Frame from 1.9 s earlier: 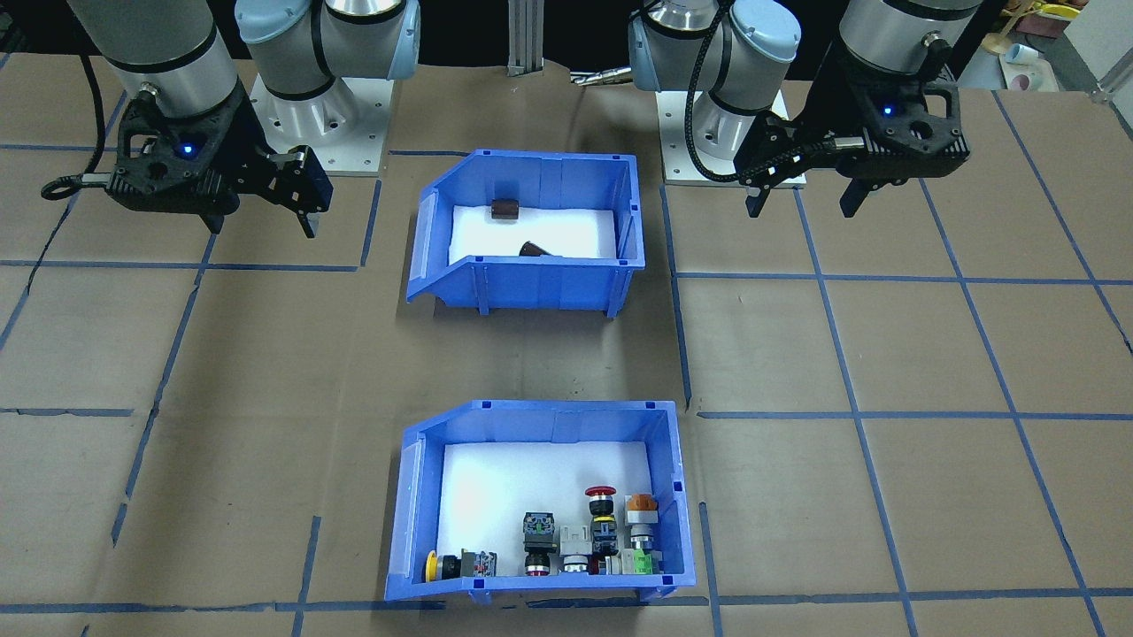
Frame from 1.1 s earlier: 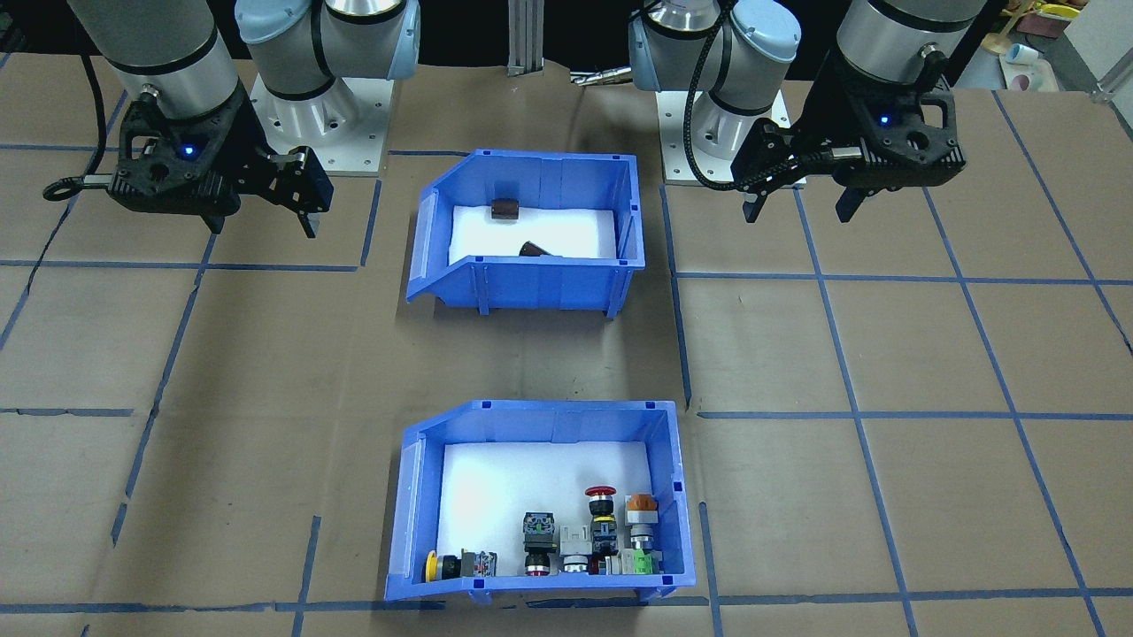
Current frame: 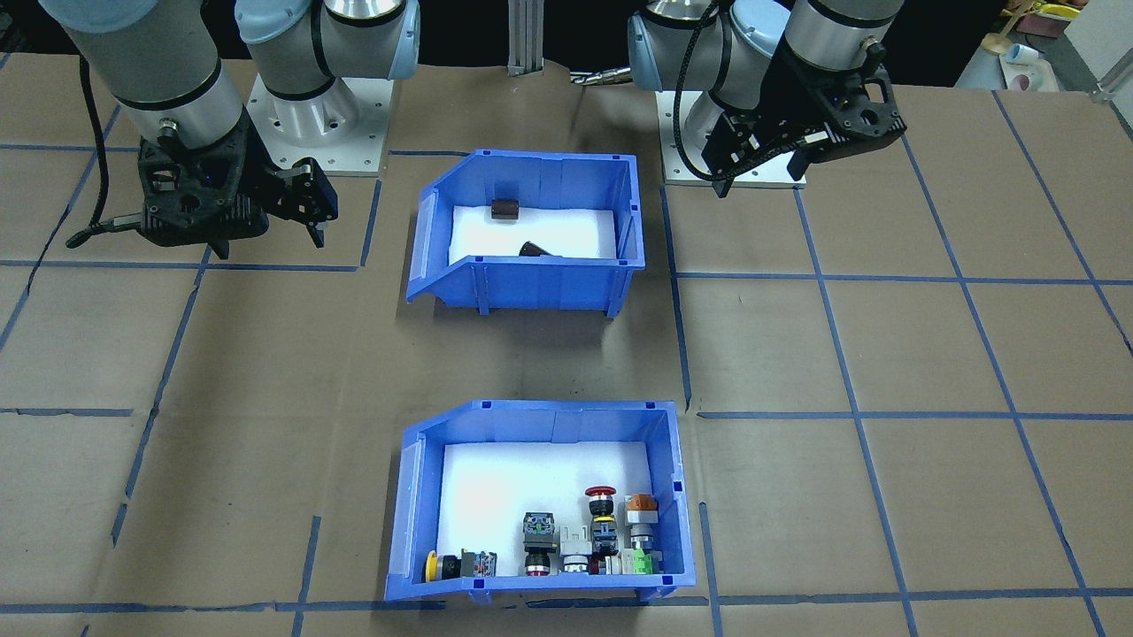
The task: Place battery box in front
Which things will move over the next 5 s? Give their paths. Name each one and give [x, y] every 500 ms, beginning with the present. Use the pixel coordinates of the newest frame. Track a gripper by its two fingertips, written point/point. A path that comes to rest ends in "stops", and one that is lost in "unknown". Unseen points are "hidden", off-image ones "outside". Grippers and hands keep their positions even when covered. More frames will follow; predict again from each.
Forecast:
blue bin with black batteries: [528, 232] [528, 232] [528, 232] [528, 232] [528, 232] [528, 232] [528, 232] [528, 232] [542, 242] [566, 260] [591, 278]
blue bin with push buttons: [542, 501] [542, 501] [542, 501] [542, 501] [542, 501] [542, 501] [542, 501] [542, 501] [499, 507] [425, 517] [351, 528]
robot's left gripper: [790, 178]/[721, 192] [726, 150]/[681, 180] [659, 136]/[631, 175] [598, 132]/[589, 176] [570, 137]/[571, 178] [568, 142]/[570, 183] [560, 156]/[561, 197] [553, 183]/[553, 195] [555, 190]/[555, 190] [572, 199]/[572, 199] [604, 224]/[604, 224]
robot's right gripper: [317, 242]/[229, 252] [320, 256]/[233, 284] [383, 332]/[312, 391] [531, 401]/[489, 476] [580, 384]/[570, 462] [569, 360]/[564, 432] [572, 363]/[570, 425] [572, 402]/[572, 422] [566, 411]/[566, 414] [531, 417]/[531, 420] [403, 442]/[403, 445]

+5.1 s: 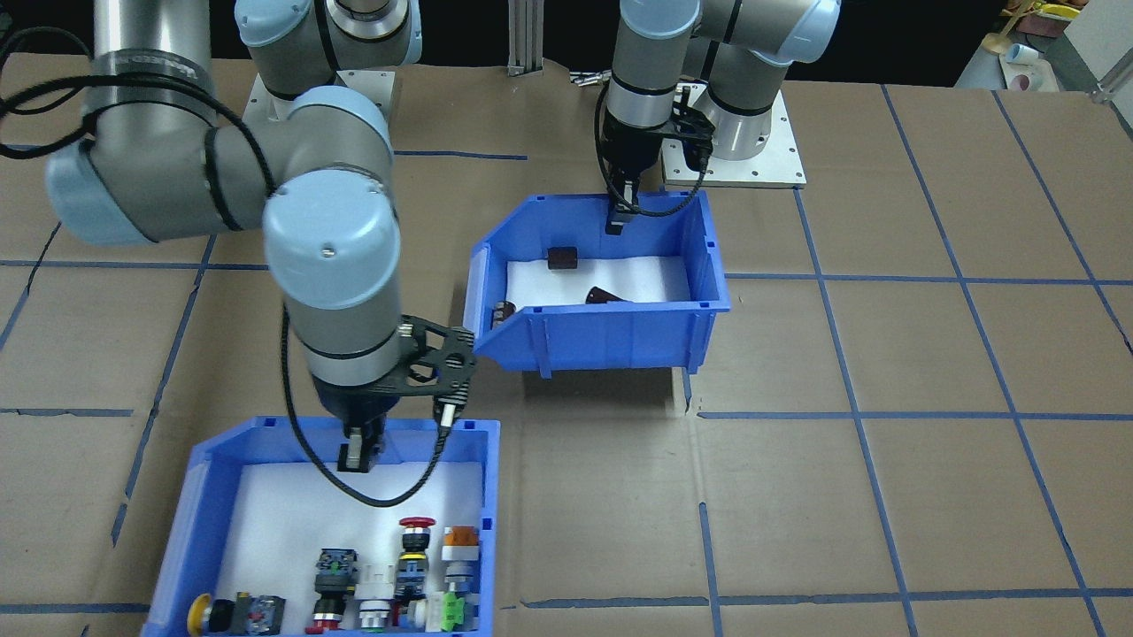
blue bin with black batteries: [598, 283] [650, 365] [600, 429] [533, 489] [516, 501] [506, 505] stops
blue bin with push buttons: [329, 531] [173, 498] [157, 439] [165, 375] [190, 337] [217, 302] [244, 267] [292, 256] [339, 245] [385, 243] [429, 253]
robot's left gripper: [623, 240]/[623, 240] [668, 303]/[668, 303] [642, 370]/[642, 370] [573, 418]/[573, 418] [530, 434]/[527, 450] [524, 432]/[523, 445] [525, 407]/[528, 456] [533, 396]/[538, 463] [568, 357]/[555, 424] [679, 332]/[629, 384] [764, 333]/[684, 348]
robot's right gripper: [357, 443]/[356, 446] [209, 410]/[208, 413] [159, 357]/[158, 360] [193, 300]/[192, 303] [231, 252]/[230, 255] [253, 210]/[252, 212] [290, 199]/[289, 202] [349, 189]/[348, 192] [387, 177]/[386, 180] [420, 180]/[419, 182] [468, 192]/[468, 195]

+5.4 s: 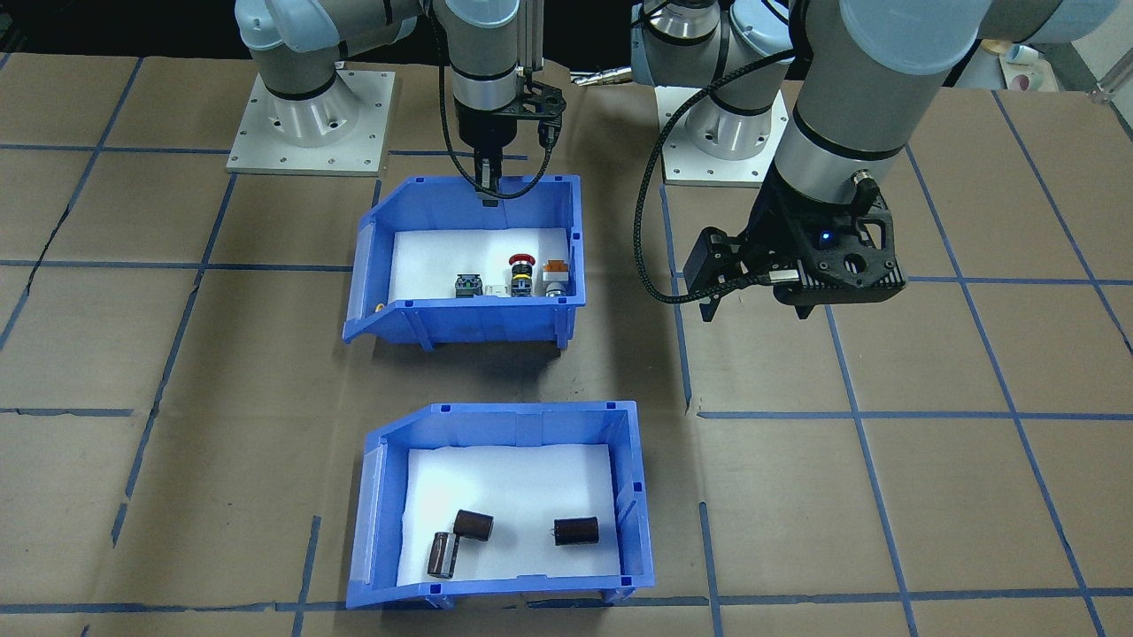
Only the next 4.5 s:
robot's left gripper: [793, 313]/[706, 315] [801, 306]/[713, 308] [807, 305]/[718, 306] [813, 274]/[723, 276] [803, 206]/[717, 206] [788, 169]/[706, 168] [786, 180]/[704, 178] stops
robot's right gripper: [491, 190]/[489, 212] [491, 174]/[486, 219] [471, 151]/[459, 195] [413, 139]/[379, 190] [366, 168]/[309, 217] [359, 220]/[280, 252] [345, 263]/[259, 269] [298, 273]/[213, 260] [292, 247]/[209, 229] [290, 235]/[204, 221]

